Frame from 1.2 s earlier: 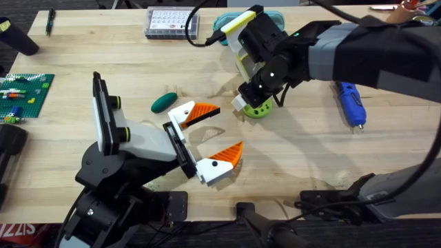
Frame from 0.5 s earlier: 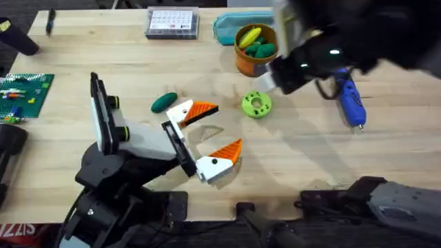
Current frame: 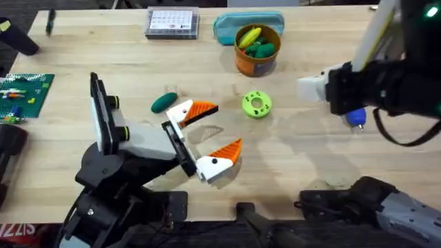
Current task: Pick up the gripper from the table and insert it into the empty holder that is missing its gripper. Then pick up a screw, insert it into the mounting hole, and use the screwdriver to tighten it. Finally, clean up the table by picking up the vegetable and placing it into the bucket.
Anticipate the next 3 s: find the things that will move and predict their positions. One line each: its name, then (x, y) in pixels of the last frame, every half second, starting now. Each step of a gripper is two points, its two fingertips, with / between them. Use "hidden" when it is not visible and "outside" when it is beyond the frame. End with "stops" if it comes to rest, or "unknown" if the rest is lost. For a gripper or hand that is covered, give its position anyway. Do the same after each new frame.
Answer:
right gripper: (318, 87)/(347, 63) (268, 106)/(293, 82) (254, 111)/(277, 88) (254, 111)/(273, 91) (256, 110)/(272, 94) (256, 108)/(271, 93) (256, 105)/(270, 91)

